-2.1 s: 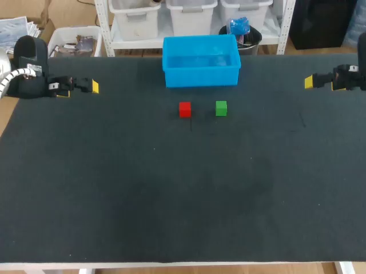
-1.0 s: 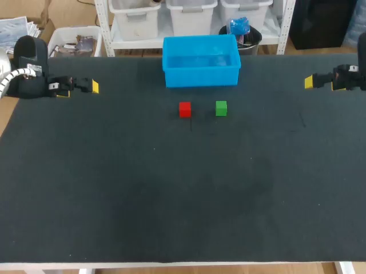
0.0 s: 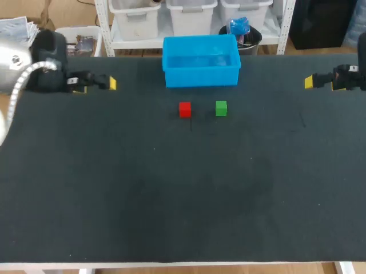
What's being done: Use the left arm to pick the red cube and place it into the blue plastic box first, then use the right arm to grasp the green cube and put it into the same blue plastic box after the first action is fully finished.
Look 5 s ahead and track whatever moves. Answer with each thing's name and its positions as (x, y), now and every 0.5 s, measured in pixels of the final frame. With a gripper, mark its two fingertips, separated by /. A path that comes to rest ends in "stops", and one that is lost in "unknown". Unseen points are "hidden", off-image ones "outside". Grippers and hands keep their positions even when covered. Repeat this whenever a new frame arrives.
robot's left gripper: (83, 90)/(111, 87) (113, 84)/(144, 82) (117, 82)/(150, 80) (126, 82)/(160, 81) (149, 79)/(183, 79) (161, 87)/(194, 87) (164, 99)/(196, 97) (165, 107)/(196, 105) (163, 112)/(194, 109) (165, 113)/(195, 111) (173, 113)/(186, 112)

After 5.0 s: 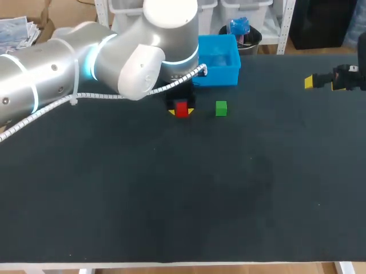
red cube: (181, 110) (183, 106) (182, 88) (178, 72) (171, 61) (170, 58) (177, 48) (183, 43) (186, 48) (187, 57) (187, 69)
robot's left gripper: (173, 113)/(186, 112) (177, 109)/(187, 109) (177, 86)/(188, 86) (174, 71)/(185, 71) (164, 62)/(175, 63) (162, 60)/(172, 61) (173, 47)/(183, 48) (179, 43)/(189, 44) (182, 50)/(191, 51) (180, 55)/(194, 56) (176, 46)/(204, 48)

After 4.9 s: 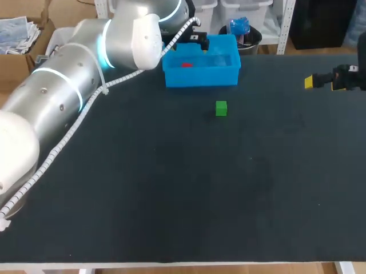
robot's left gripper: (175, 48)/(203, 51) (172, 37)/(200, 39) (150, 45)/(179, 48) (132, 66)/(162, 72) (106, 103)/(135, 112) (92, 116)/(120, 127) (97, 111)/(122, 124) stops
robot's right gripper: (307, 84)/(333, 86) (307, 84)/(333, 86) (307, 84)/(333, 86) (307, 84)/(333, 86) (307, 84)/(333, 86) (307, 84)/(333, 86) (307, 84)/(333, 86) (301, 79)/(328, 79) (260, 79)/(292, 80) (252, 80)/(285, 78) (245, 80)/(280, 79)

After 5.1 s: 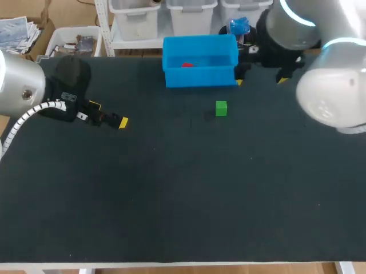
green cube: (221, 108) (221, 108) (221, 108) (221, 108) (221, 108) (221, 108) (221, 108) (222, 108) (224, 100) (228, 80) (230, 64)
robot's right gripper: (241, 82)/(276, 80) (218, 87)/(252, 87) (212, 92)/(245, 92) (210, 102)/(242, 101) (208, 108)/(238, 106) (209, 109)/(239, 107) (209, 110)/(239, 108) (212, 109)/(234, 108) (219, 107)/(229, 106) (223, 80)/(234, 80) (224, 60)/(235, 60)

